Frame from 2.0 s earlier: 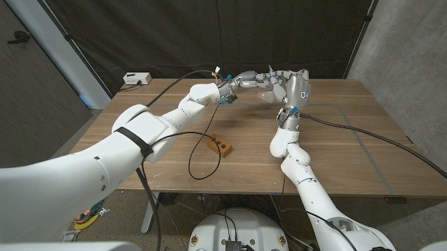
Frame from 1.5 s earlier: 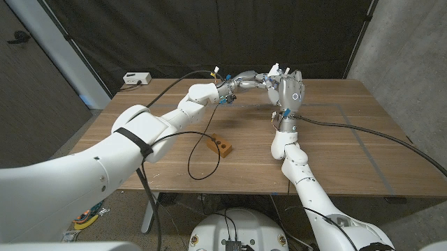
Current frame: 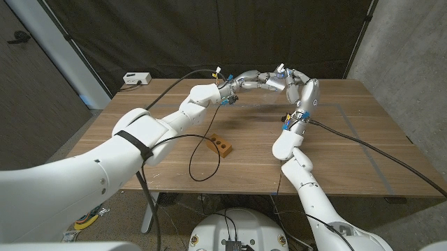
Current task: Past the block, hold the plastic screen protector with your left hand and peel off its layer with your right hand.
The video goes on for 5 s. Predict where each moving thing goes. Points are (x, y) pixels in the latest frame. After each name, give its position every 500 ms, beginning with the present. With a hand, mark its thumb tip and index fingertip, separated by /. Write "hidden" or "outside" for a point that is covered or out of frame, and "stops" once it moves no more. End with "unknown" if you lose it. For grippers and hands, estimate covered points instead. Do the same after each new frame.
right robot hand: (288, 73)/(287, 70) (300, 75)/(300, 72) (306, 76)/(306, 74) (300, 76)/(299, 73) (294, 76)/(292, 73) (293, 78)/(290, 74) (292, 78)/(290, 75) (295, 78)/(296, 73) stops

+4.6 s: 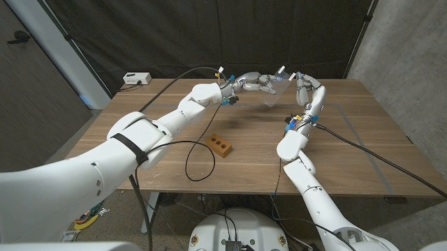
right robot hand: (298, 75)/(298, 73) (296, 75)/(294, 73) (295, 75)/(293, 72) (296, 75)/(294, 72) (295, 76)/(294, 73) (293, 77)/(290, 74) (289, 80)/(286, 75) (282, 83)/(281, 78) (276, 85)/(278, 81) (274, 86)/(276, 82) (272, 87)/(274, 82)

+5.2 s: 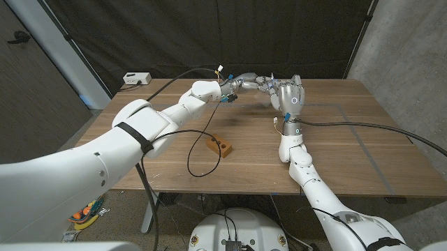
right robot hand: (271, 88)/(274, 82) (267, 89)/(270, 83) (264, 89)/(267, 84) (262, 89)/(266, 84) (271, 87)/(273, 82) (280, 84)/(281, 81) (283, 81)/(286, 77) (272, 81)/(275, 76) (266, 82)/(269, 77) stops

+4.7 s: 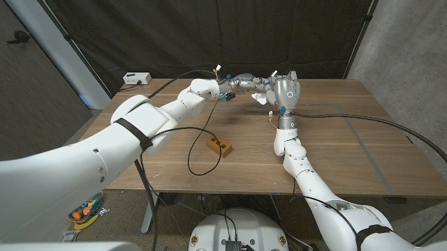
right robot hand: (267, 84)/(270, 79) (267, 84)/(270, 79) (266, 87)/(268, 82) (267, 91)/(268, 86) (268, 95)/(269, 89) (270, 92)/(272, 86) (274, 85)/(279, 80) (286, 79)/(288, 76) (296, 80)/(297, 78) (294, 80)/(293, 76) (290, 78)/(288, 75)

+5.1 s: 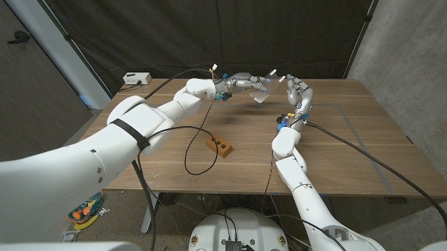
right robot hand: (289, 78)/(288, 75) (285, 78)/(283, 75) (282, 80)/(280, 76) (282, 81)/(280, 77) (282, 82)/(280, 77) (279, 81)/(277, 77) (274, 82)/(272, 77) (269, 85)/(269, 79) (265, 89)/(267, 82) (262, 92)/(265, 86) (260, 92)/(263, 87)

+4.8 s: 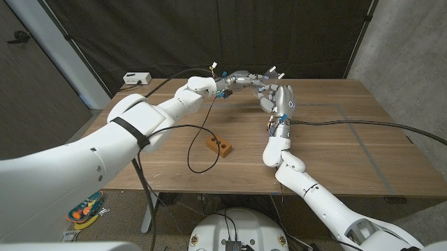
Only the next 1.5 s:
right robot hand: (260, 93)/(263, 87) (259, 91)/(262, 86) (265, 87)/(267, 82) (270, 76)/(273, 71)

